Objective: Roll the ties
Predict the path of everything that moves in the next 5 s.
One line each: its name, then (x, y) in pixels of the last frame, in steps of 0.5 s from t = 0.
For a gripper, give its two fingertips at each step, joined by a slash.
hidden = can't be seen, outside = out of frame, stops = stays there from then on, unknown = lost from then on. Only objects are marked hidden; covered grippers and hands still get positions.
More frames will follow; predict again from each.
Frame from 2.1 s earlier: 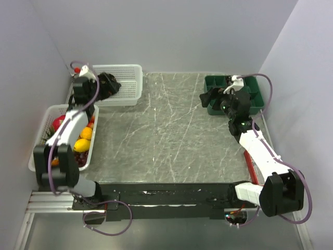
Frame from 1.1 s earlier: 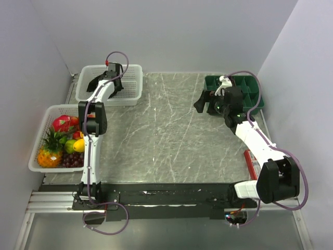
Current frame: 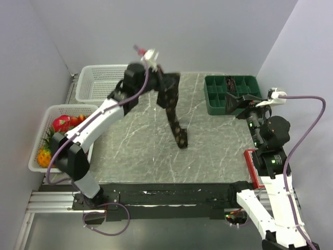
dark floral necktie: (173, 109) (160, 139) (158, 142) (158, 137) (161, 118) (215, 115) (175, 94) (171, 98) (194, 90) (194, 83) (200, 72)
robot's left gripper: (174, 81)/(174, 81) (143, 127)/(143, 127) (140, 125)/(140, 125) (138, 126)/(138, 126) (124, 130)/(136, 124) (137, 123)/(148, 118) (132, 110)/(144, 106) (128, 110)/(141, 107) (150, 106)/(157, 113) (169, 129)/(174, 132) (175, 137)/(179, 138)
robot's right gripper: (226, 92)/(245, 94) (188, 125)/(202, 123) (176, 134)/(189, 133) (179, 135)/(179, 135) (203, 70)/(203, 70) (204, 58)/(204, 58) (180, 29)/(180, 29) (195, 42)/(195, 42) (202, 29)/(202, 29) (214, 19)/(214, 19) (223, 1)/(223, 1)

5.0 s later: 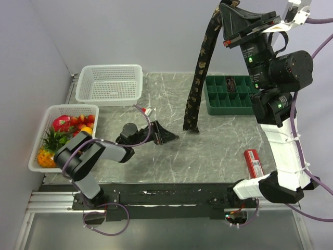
dark floral necktie: (200, 72) (203, 68) (204, 65) (203, 75) (191, 109) (190, 138) (189, 139) (188, 139) stops
robot's left gripper: (175, 136)/(179, 137) (184, 109)/(201, 110) (176, 113)/(193, 113) (159, 106)/(159, 106) (142, 102)/(142, 102) (148, 132)/(151, 132) (149, 132)/(161, 134) (147, 128)/(155, 125) (151, 130)/(154, 127) (150, 127)/(153, 124) (152, 126)/(152, 126)
robot's right gripper: (223, 1)/(223, 1) outside outside (248, 20)/(248, 20) (229, 76)/(229, 76) (251, 115)/(251, 115) (249, 116)/(249, 116) (249, 115)/(249, 115) (250, 115)/(250, 115) (252, 116)/(254, 118) (247, 111)/(260, 123)

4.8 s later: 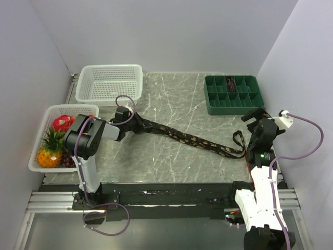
dark floral necktie: (186, 139) (186, 138) (185, 138) (185, 138) (185, 138) (184, 138) (182, 137) (175, 136) (171, 135) stops
robot's left gripper: (152, 126)/(152, 126) (151, 120)/(151, 120) (141, 117)/(141, 117) (136, 123)/(136, 123) (126, 125)/(136, 118) (144, 118)/(144, 118) (137, 121)/(137, 121) (128, 124)/(128, 124) (121, 125)/(121, 125) (128, 125)/(129, 124) (129, 120)/(132, 119)
robot's right gripper: (251, 112)/(264, 125) (240, 110)/(253, 120) (234, 119)/(247, 129) (230, 124)/(243, 133) (227, 126)/(240, 135) (221, 125)/(223, 126) (218, 129)/(218, 129) (218, 132)/(218, 132) (224, 138)/(224, 138) (222, 127)/(232, 132) (219, 125)/(228, 130)

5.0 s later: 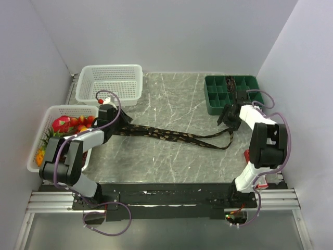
robot's right gripper: (219, 125)/(228, 130) (223, 128)/(223, 128) (224, 117)/(224, 117) (225, 136)/(225, 136) (229, 139)/(234, 146) (230, 131)/(230, 131) (233, 130)/(233, 130) (232, 141)/(232, 141) (236, 142)/(236, 142) (235, 132)/(235, 132) (226, 140)/(226, 140)

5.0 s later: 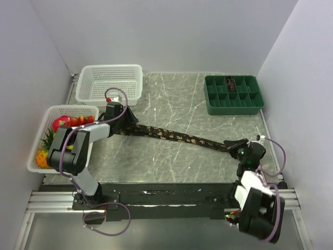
robot's left gripper: (131, 124)/(138, 121) (122, 123)/(130, 119) (117, 124)/(125, 119) (115, 127)/(123, 122) (119, 126)/(119, 126) (113, 123)/(113, 123) (112, 127)/(118, 123) (109, 127)/(119, 121) (109, 128)/(120, 122) (110, 128)/(121, 121) (114, 127)/(125, 120)
robot's right gripper: (225, 141)/(225, 141) (222, 138)/(222, 138) (227, 123)/(227, 123) (226, 124)/(226, 124) (221, 123)/(221, 123) (202, 116)/(202, 116) (189, 121)/(189, 121) (155, 119)/(155, 119) (145, 135)/(145, 135) (156, 133)/(156, 133) (149, 121)/(149, 121)

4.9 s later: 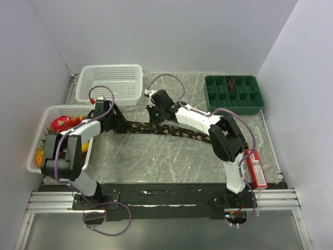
dark floral necktie: (176, 132) (176, 132) (177, 132) (178, 133) (178, 133) (182, 133) (185, 134) (188, 134) stops
robot's left gripper: (113, 127)/(124, 119) (113, 131)/(125, 125) (111, 138)/(122, 131) (112, 132)/(119, 127) (115, 126)/(115, 126) (120, 120)/(120, 120) (132, 116)/(132, 116) (143, 121)/(143, 121) (151, 123)/(155, 122) (151, 126)/(157, 125) (150, 126)/(157, 125)
robot's right gripper: (151, 123)/(151, 123) (147, 126)/(147, 126) (147, 126)/(147, 126) (147, 128)/(147, 128) (145, 128)/(145, 128) (142, 126)/(142, 126) (143, 127)/(143, 127) (157, 120)/(157, 120) (163, 121)/(163, 121) (158, 124)/(158, 124) (155, 128)/(155, 128)

